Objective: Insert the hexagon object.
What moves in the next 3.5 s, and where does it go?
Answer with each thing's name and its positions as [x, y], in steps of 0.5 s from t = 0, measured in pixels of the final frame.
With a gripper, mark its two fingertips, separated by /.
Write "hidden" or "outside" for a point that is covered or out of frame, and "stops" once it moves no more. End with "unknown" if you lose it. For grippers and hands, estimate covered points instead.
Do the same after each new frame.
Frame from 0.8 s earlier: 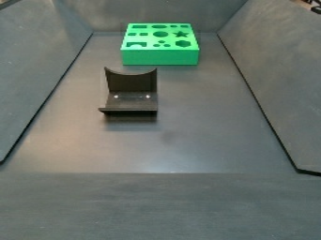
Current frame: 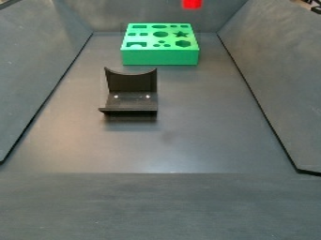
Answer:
red hexagonal peg: [192, 1] [188, 10] [184, 20] [184, 22] [184, 25] [184, 27] [184, 30] [184, 32]
robot gripper: outside outside [175, 17]/[193, 20] [175, 19]/[193, 22] [175, 22]/[193, 25] [175, 24]/[193, 27] [175, 26]/[193, 30] [175, 29]/[193, 32]

